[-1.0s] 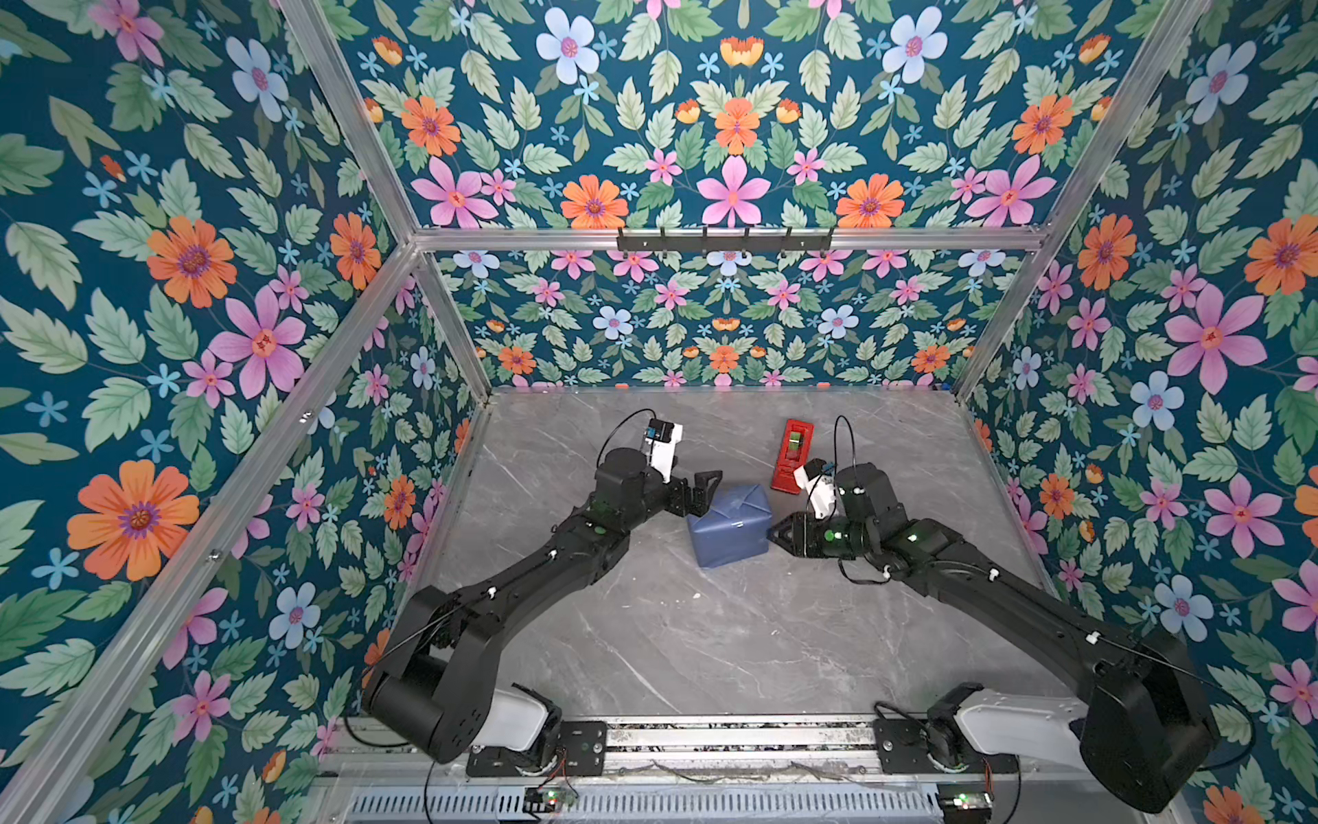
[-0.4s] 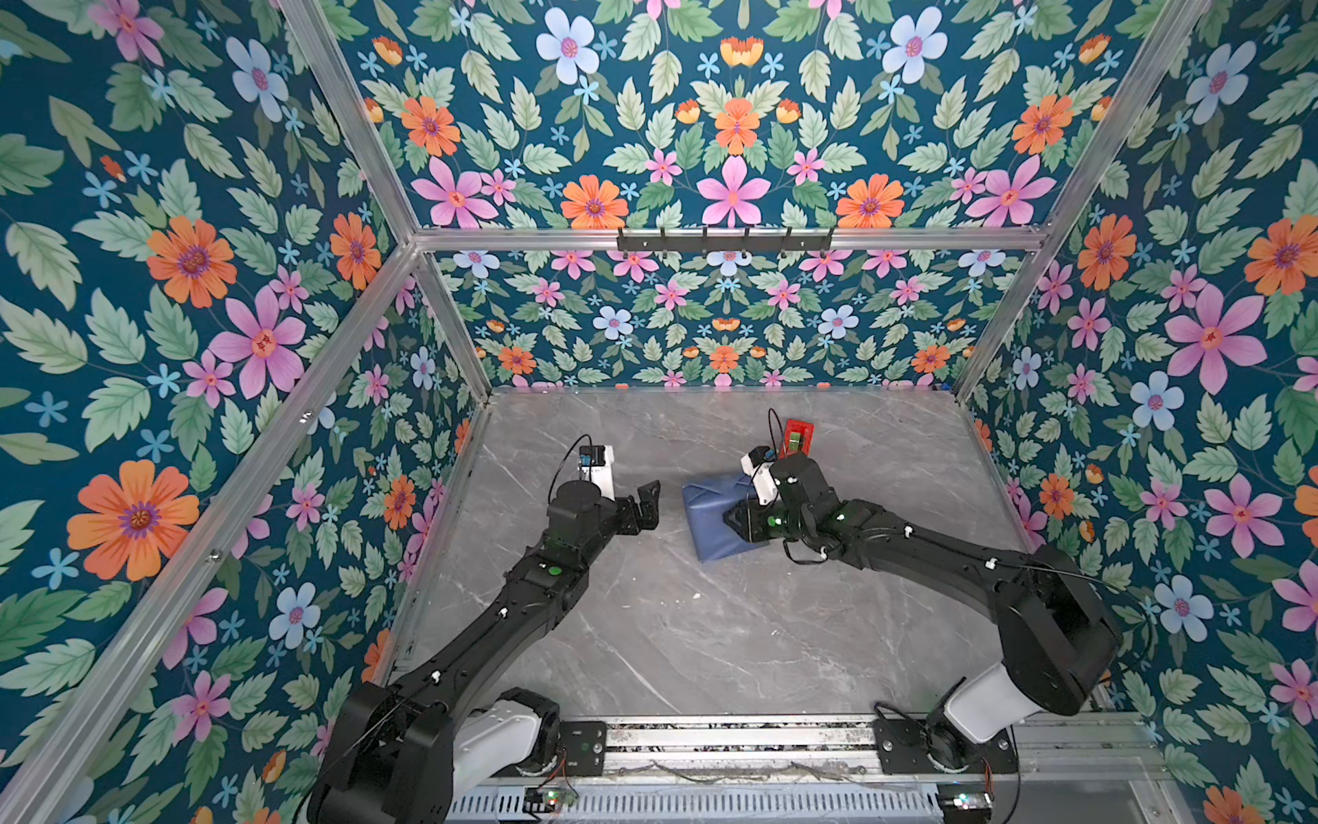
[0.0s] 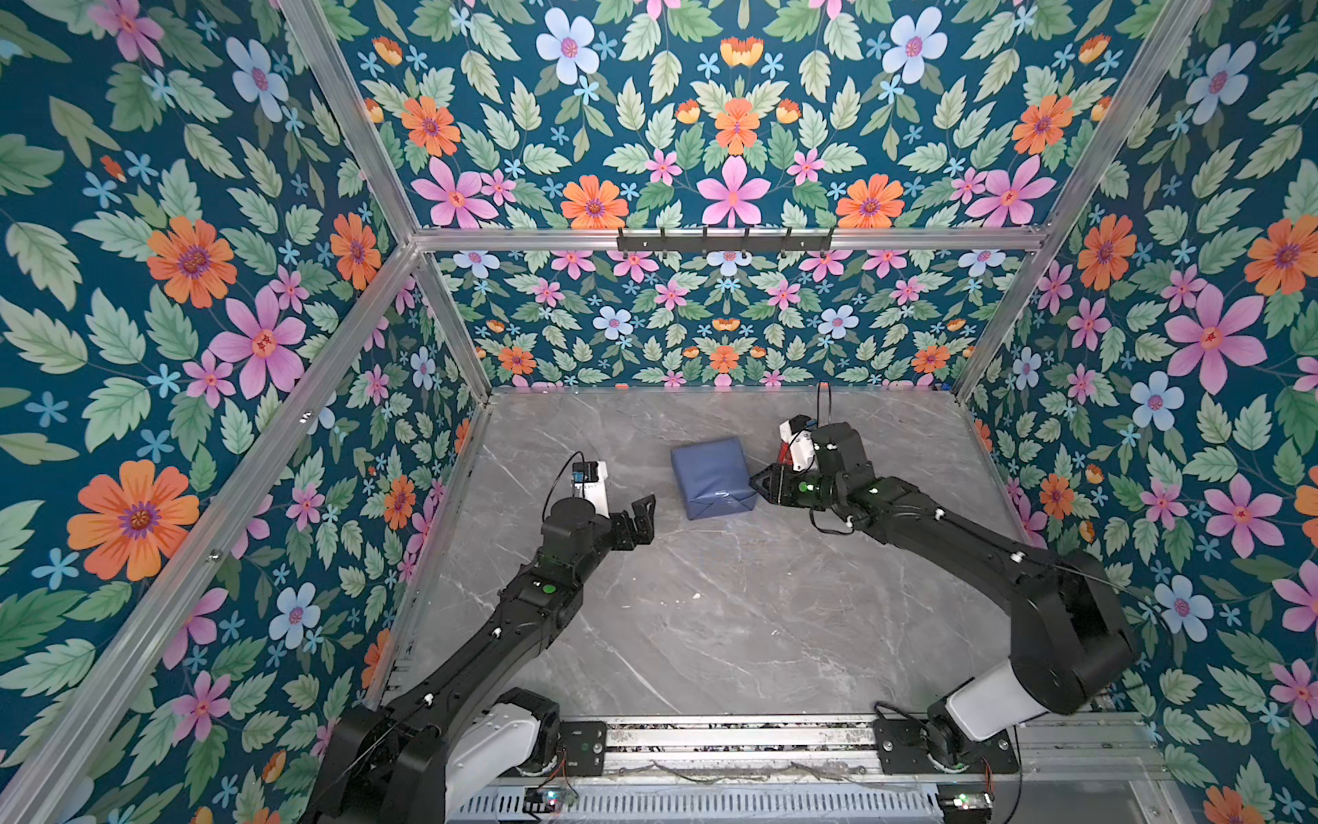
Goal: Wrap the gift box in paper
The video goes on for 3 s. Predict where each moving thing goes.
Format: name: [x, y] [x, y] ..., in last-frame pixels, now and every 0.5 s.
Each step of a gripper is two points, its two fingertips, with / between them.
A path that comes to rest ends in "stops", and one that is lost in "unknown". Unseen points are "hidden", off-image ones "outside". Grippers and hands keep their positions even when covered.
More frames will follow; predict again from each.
blue wrapped gift box: [713, 476] [713, 474] [713, 474] [714, 490] [715, 507] stops
robot's left gripper: [605, 499]/[652, 498] [610, 487]/[655, 479] [652, 472]/[684, 460] [669, 469]/[696, 459] [672, 508]/[696, 498] [543, 503]/[595, 493] [522, 501]/[572, 494]
robot's right gripper: [750, 480]/[762, 482] [818, 487]/[867, 491] [743, 453]/[776, 460] [730, 457]/[754, 465] [747, 507]/[772, 515] [869, 501]/[921, 510] [881, 506]/[929, 515]

